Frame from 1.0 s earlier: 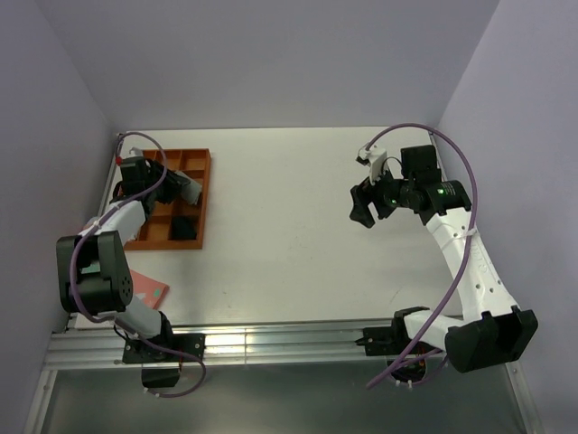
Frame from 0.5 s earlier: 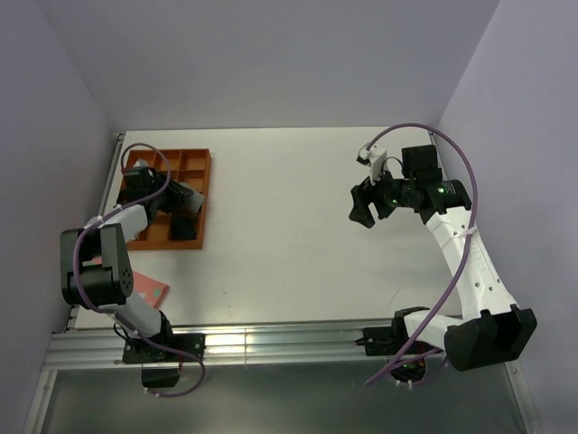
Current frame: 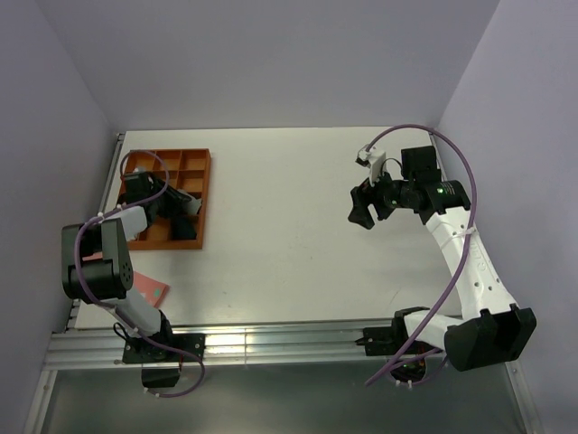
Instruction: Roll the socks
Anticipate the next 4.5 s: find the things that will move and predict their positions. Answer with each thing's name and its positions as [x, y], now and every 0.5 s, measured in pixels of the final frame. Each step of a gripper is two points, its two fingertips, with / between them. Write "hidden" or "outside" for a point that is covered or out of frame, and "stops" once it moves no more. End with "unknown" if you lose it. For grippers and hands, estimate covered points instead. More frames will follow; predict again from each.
robot's left gripper: [184, 205]/[189, 199] [183, 207]/[188, 200] [180, 207]/[186, 201] [181, 208]/[187, 202] [180, 208]/[188, 201] [177, 208]/[187, 200] [174, 208]/[186, 198] [184, 183]/[197, 174] [221, 172]/[236, 166] [254, 179]/[268, 176]
robot's right gripper: [349, 217]/[365, 201] [348, 218]/[364, 202] [348, 218]/[363, 202] [347, 220]/[361, 205] [347, 220]/[361, 205] [346, 219]/[360, 204] [345, 220]/[359, 205] [343, 213]/[359, 198] [341, 198]/[362, 184] [340, 189]/[362, 177]

